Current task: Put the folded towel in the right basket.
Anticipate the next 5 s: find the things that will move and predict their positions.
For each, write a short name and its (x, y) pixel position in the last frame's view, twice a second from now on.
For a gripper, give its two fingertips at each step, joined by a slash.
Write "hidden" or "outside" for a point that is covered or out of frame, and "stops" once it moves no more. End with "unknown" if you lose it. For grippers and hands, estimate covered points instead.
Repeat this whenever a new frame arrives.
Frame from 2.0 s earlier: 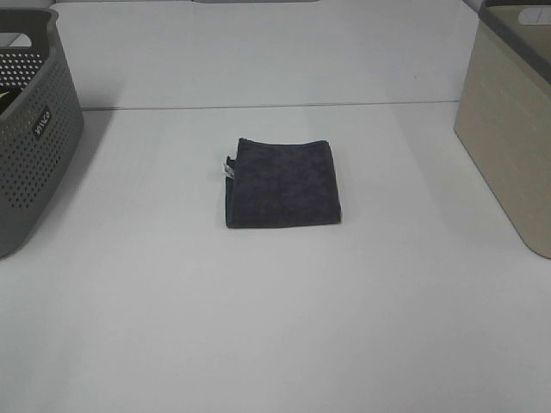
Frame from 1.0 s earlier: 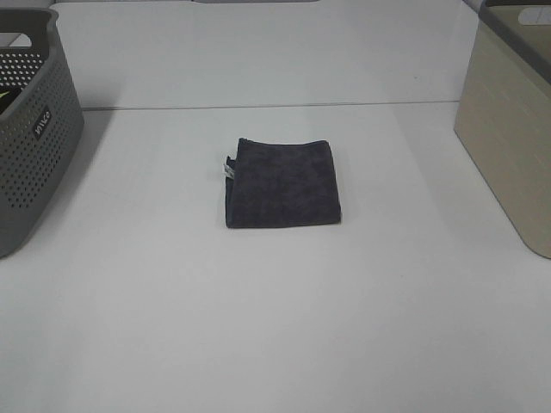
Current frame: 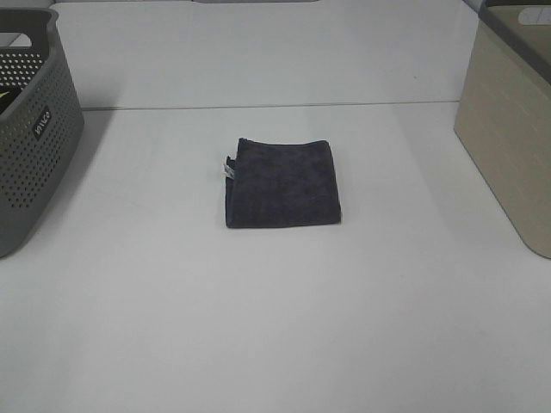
black robot gripper: outside outside outside outside outside outside outside (361, 68)/(407, 72) (316, 126)/(358, 132) (307, 157)/(346, 167) (311, 182)/(338, 187)

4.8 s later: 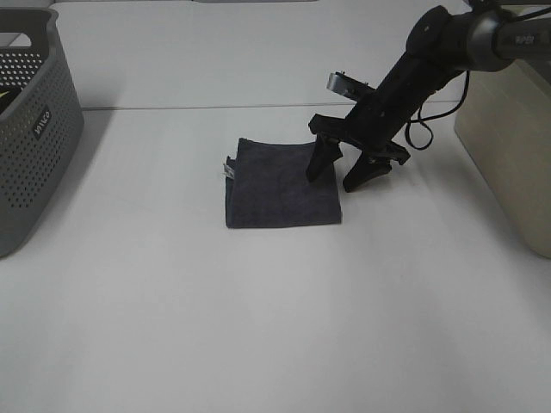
dark folded towel: (283, 184) (279, 184) (302, 155) (356, 63) (472, 34) (542, 28) hidden hidden hidden hidden hidden
black robot gripper: (311, 181)/(347, 190) (312, 184)/(325, 183) (318, 127)/(325, 125) outside outside outside outside outside outside outside outside

